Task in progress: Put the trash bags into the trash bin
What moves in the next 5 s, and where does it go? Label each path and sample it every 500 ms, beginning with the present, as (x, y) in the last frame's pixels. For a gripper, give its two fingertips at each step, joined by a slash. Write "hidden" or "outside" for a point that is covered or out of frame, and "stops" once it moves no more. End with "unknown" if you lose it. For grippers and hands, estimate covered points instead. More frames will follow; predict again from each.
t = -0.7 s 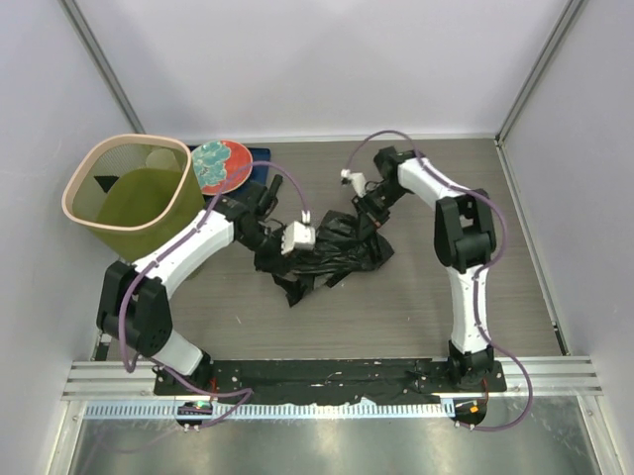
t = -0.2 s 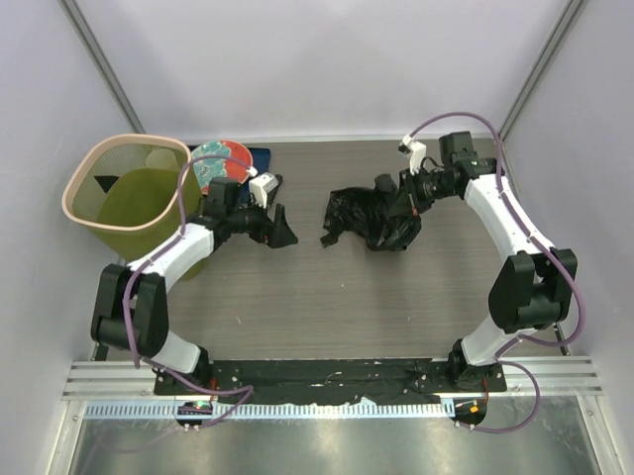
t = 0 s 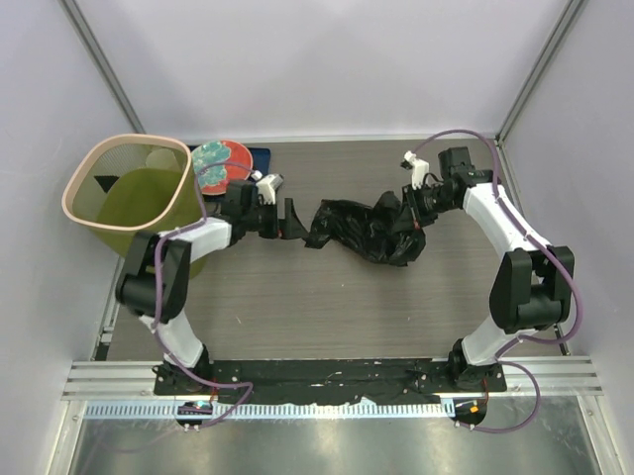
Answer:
black trash bag: (371, 231) (374, 206) (377, 182) (370, 188) (365, 157) (359, 87) (354, 96) (367, 189) (375, 111) (372, 209) (380, 225)
robot's left gripper: (288, 232)/(308, 233) (318, 219)/(332, 220) (326, 202)/(326, 202) (346, 172)/(346, 172) (347, 103)/(347, 103) (316, 274)/(316, 274) (336, 121)/(336, 121) (341, 122)/(341, 122) (314, 182)/(314, 182) (267, 211)/(267, 211) (271, 238)/(271, 238)
robot's right gripper: (395, 229)/(395, 229) (397, 233)/(406, 230) (407, 199)/(407, 199) (400, 181)/(400, 181) (414, 88)/(415, 88) (397, 267)/(397, 267) (390, 154)/(390, 154) (395, 113)/(395, 112) (413, 161)/(413, 161) (483, 190)/(483, 190) (497, 200)/(497, 200)

